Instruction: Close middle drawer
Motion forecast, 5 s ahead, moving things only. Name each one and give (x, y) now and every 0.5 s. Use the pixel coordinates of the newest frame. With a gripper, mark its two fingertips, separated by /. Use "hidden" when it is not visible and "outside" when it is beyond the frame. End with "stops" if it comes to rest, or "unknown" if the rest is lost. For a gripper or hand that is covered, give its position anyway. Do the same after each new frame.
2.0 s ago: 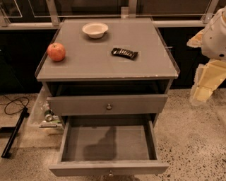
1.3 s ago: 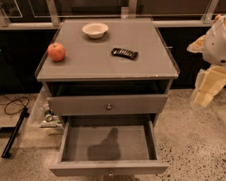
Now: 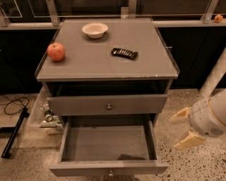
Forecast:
robot gripper: (169, 121)/(174, 147) (165, 143)/(167, 149) (164, 146)/(165, 151) (162, 147)/(163, 153) (156, 153)/(157, 157) (154, 160)/(155, 164) (151, 168)/(152, 171) (147, 168)/(148, 172) (147, 168)/(148, 172) (145, 169)/(146, 172) (143, 171)/(144, 175)

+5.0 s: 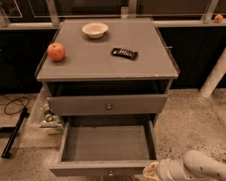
grey wooden drawer with metal knob: (109, 146) (109, 146) (109, 146) (109, 145) (109, 144) (109, 137) (109, 129) (109, 127) (109, 125) stops
robot gripper: (143, 171)/(144, 175) (142, 173)/(144, 177) (142, 173)/(144, 177) (142, 172)/(145, 178) (143, 167)/(147, 180) (142, 156)/(142, 180) (136, 146)/(134, 162) (135, 145)/(134, 156) (134, 143)/(134, 149) (133, 141)/(133, 146) (132, 136)/(131, 149)

